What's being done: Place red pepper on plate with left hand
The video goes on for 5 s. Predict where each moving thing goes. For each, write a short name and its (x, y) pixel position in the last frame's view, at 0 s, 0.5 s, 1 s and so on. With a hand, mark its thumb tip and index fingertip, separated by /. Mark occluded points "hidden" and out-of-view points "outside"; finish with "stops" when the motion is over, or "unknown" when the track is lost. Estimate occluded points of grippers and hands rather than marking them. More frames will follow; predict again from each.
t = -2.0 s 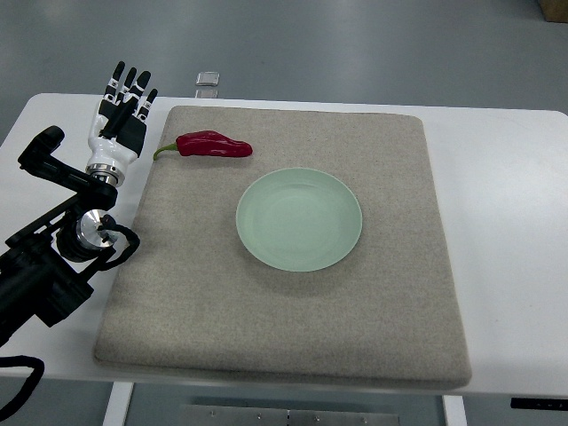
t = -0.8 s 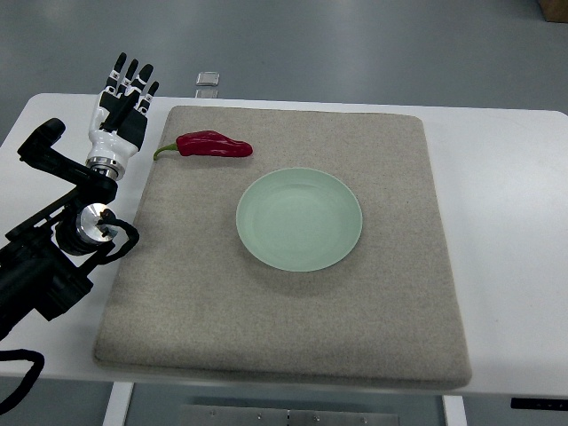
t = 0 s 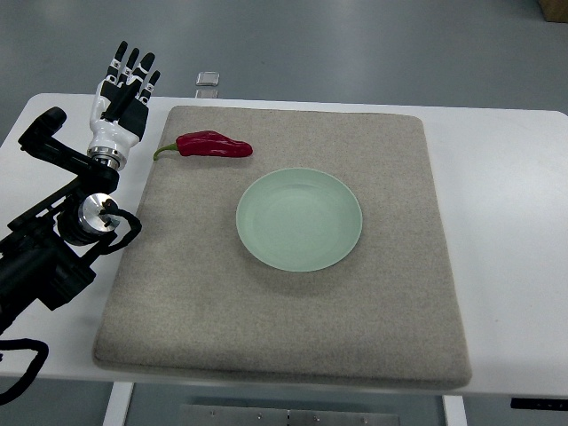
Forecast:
left robot hand: (151, 55)/(124, 43) (186, 50)/(151, 17) (204, 66)/(175, 18) (210, 97)/(198, 38) (217, 127)/(220, 58) (211, 141)/(223, 75) (202, 150)/(219, 91) (202, 155)/(220, 109) (208, 156)/(224, 117) (210, 157)/(225, 123) (210, 157)/(223, 129)

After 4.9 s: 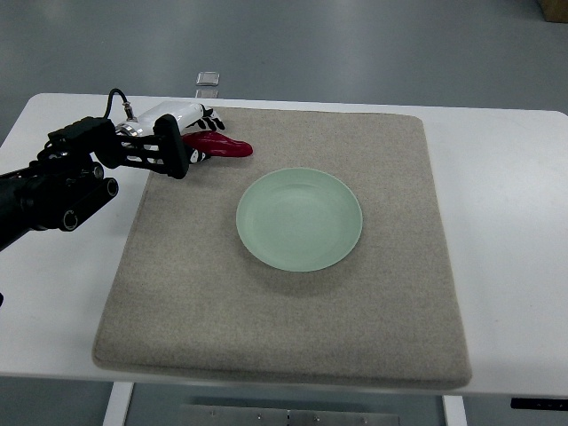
red pepper: (209, 145) (210, 145) (213, 147) (217, 147) (226, 137) (246, 129) (295, 145) (319, 183) (313, 196) stops
left robot hand: (209, 157)/(224, 128) (210, 156)/(222, 132) (213, 157)/(224, 135) (218, 155)/(227, 135) (227, 145)/(237, 125) (246, 136)/(256, 116) (294, 153)/(306, 134) (318, 190)/(333, 172) (312, 203)/(328, 186) (313, 203)/(330, 187) (310, 184)/(320, 156)

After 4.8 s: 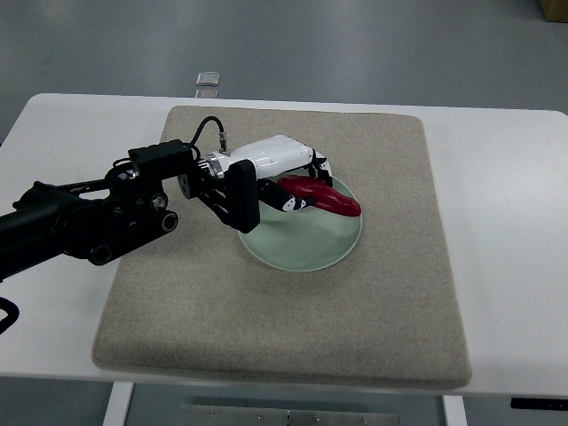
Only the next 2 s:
red pepper: (316, 193) (314, 200) (311, 206) stops
left robot hand: (314, 201)/(331, 185) (304, 162)/(307, 118) (295, 122)/(282, 50) (245, 70)/(207, 24) (190, 64)/(155, 40)

